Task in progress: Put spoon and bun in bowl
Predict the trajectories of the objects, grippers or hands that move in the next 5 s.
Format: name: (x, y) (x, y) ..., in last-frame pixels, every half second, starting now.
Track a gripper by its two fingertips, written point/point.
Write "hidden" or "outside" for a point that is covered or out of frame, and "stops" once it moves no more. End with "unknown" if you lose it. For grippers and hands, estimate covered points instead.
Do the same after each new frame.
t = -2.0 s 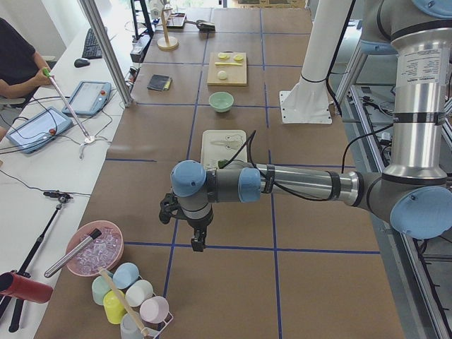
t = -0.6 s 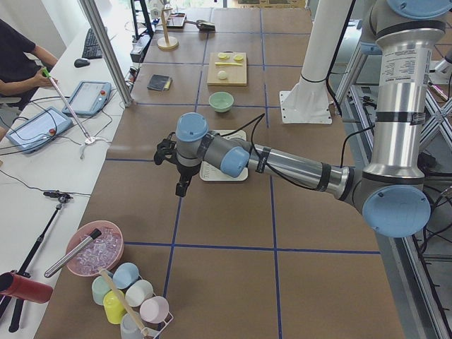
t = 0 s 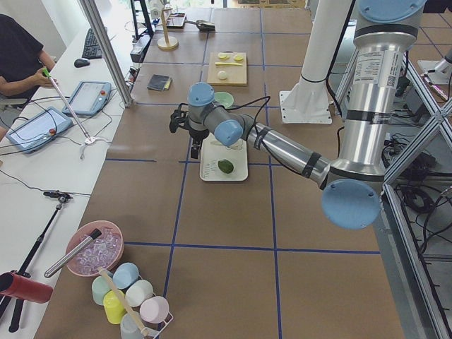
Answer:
white spoon: (224, 143) (224, 143) (224, 143) (224, 143) (224, 143) (224, 143) (224, 143) (225, 142) (224, 135) (221, 124) (218, 114)
robot's left gripper: (196, 157)/(201, 139) (211, 141)/(212, 126) (219, 143)/(220, 129) (220, 146)/(221, 134) (219, 148)/(220, 137) (220, 148)/(221, 138) (222, 148)/(222, 139) (222, 145)/(222, 141) (222, 141)/(222, 139) (217, 129)/(217, 126) (215, 111)/(215, 109)
robot's right gripper: (215, 4)/outside (209, 10)/(210, 5) (208, 13)/(210, 8) (208, 16)/(210, 11) (209, 18)/(210, 13) (208, 19)/(210, 14) (209, 23)/(211, 18) (211, 32)/(212, 26) (213, 46)/(214, 40) (219, 65)/(220, 58) (219, 74)/(220, 66)

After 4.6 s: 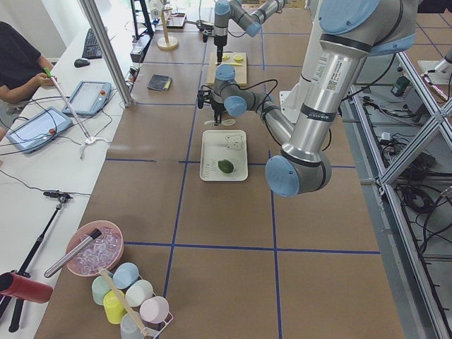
white spoon: (220, 122) (218, 113) (215, 103) (213, 96) (215, 100) stops
robot's left gripper: (216, 126)/(216, 124) (215, 110)/(214, 107) (212, 101)/(211, 98) (209, 98)/(209, 95) (211, 99)/(211, 96) (212, 97)/(212, 95) (213, 100)/(211, 89) (209, 101)/(208, 86) (198, 108)/(200, 93) (191, 116)/(194, 101) (191, 118)/(194, 104)
robot's right gripper: (219, 67)/(220, 59) (220, 74)/(220, 66) (222, 78)/(222, 70) (223, 78)/(223, 71) (223, 75)/(223, 74) (221, 73)/(221, 72) (221, 72)/(221, 71) (219, 70)/(219, 69) (219, 79)/(220, 78) (222, 91)/(222, 90) (222, 93)/(222, 88)

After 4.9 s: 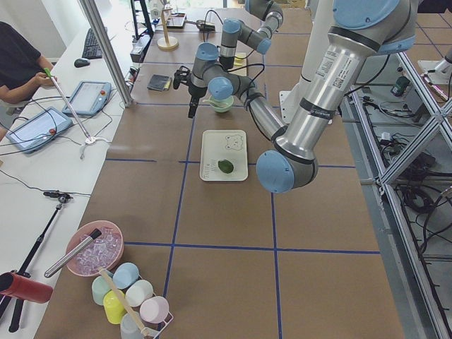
robot's left gripper: (191, 118)/(194, 104) (191, 120)/(194, 106) (190, 121)/(194, 107) (187, 129)/(192, 115) (176, 155)/(184, 140) (174, 196)/(186, 178) (180, 215)/(191, 194) (189, 228)/(198, 205) (192, 231)/(200, 207) (201, 239)/(208, 214) (206, 243)/(212, 219)
robot's right gripper: (222, 93)/(222, 89) (221, 92)/(222, 86) (221, 91)/(221, 85) (215, 80)/(216, 74) (212, 61)/(211, 53) (210, 42)/(208, 35) (215, 23)/(212, 16) (220, 12)/(217, 6) (223, 7)/(222, 2) stops

